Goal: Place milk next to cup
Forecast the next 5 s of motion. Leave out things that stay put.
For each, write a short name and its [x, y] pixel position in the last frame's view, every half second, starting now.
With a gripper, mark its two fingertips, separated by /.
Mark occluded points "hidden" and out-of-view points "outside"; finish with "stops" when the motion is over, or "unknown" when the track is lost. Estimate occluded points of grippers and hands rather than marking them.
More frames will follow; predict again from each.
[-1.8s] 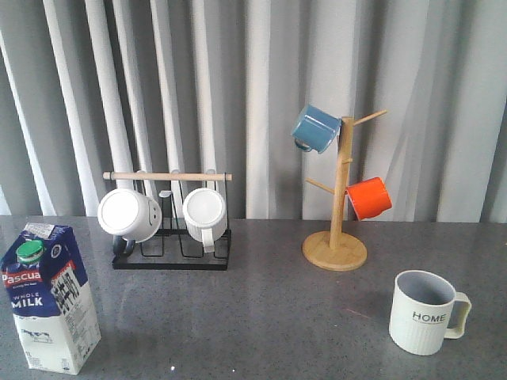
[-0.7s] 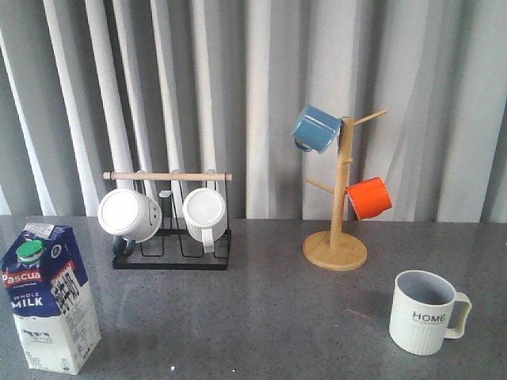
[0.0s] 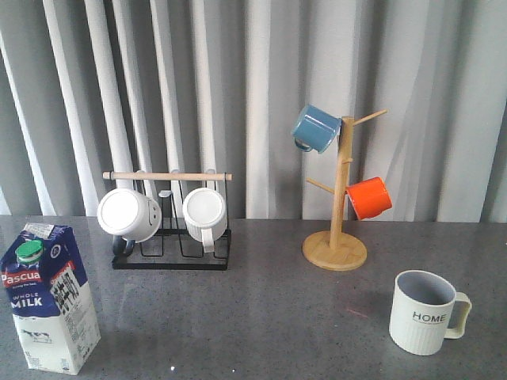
white HOME mug: [427, 312] [427, 312] [427, 312] [427, 312] [427, 312] [427, 312] [431, 313] [384, 311] [302, 311] [281, 319] [275, 319]
robot's left gripper: outside outside outside outside/[3, 241] outside stops
robot's right gripper: outside outside outside outside [487, 322]/outside [477, 334]/outside [467, 314]/outside [415, 294]/[417, 294] [322, 312]/[324, 311] [314, 316]/[317, 316] [305, 321]/[313, 319]

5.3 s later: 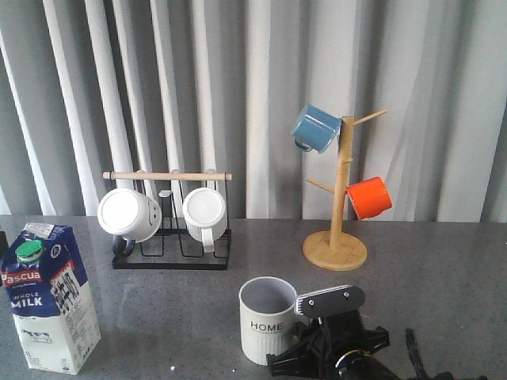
blue and white milk carton: [52, 298] [52, 298] [52, 298] [52, 298] [52, 298] [52, 298] [52, 298] [50, 290] [74, 265] [106, 236] [169, 245]
robot's left gripper: outside outside outside outside outside outside/[15, 215] [5, 250]/[58, 240] [34, 269]/[59, 263] [34, 268]/[59, 262] [61, 200]/[89, 195] [153, 227]/[181, 222]
robot's right gripper: [299, 329]/[311, 326] [316, 342]/[340, 336] [396, 259]/[425, 250] outside outside stops

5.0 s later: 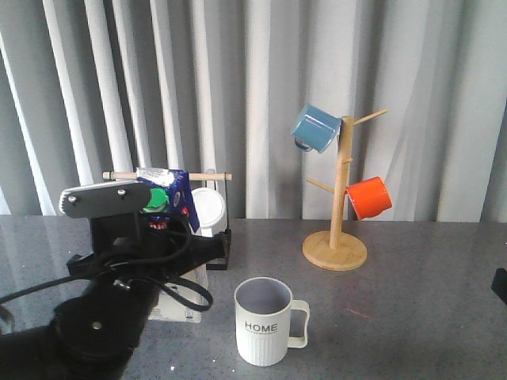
blue and white milk carton: [170, 245] [187, 275] [194, 285] [204, 291] stops
robot's left gripper: [154, 227]/[182, 223] [165, 258]/[191, 250] [186, 270]/[211, 265] [193, 273]/[218, 268] [193, 273]/[218, 268] [183, 275]/[228, 267] [160, 192]/[194, 186] [95, 83]/[95, 83] [193, 212]/[193, 212] outside outside

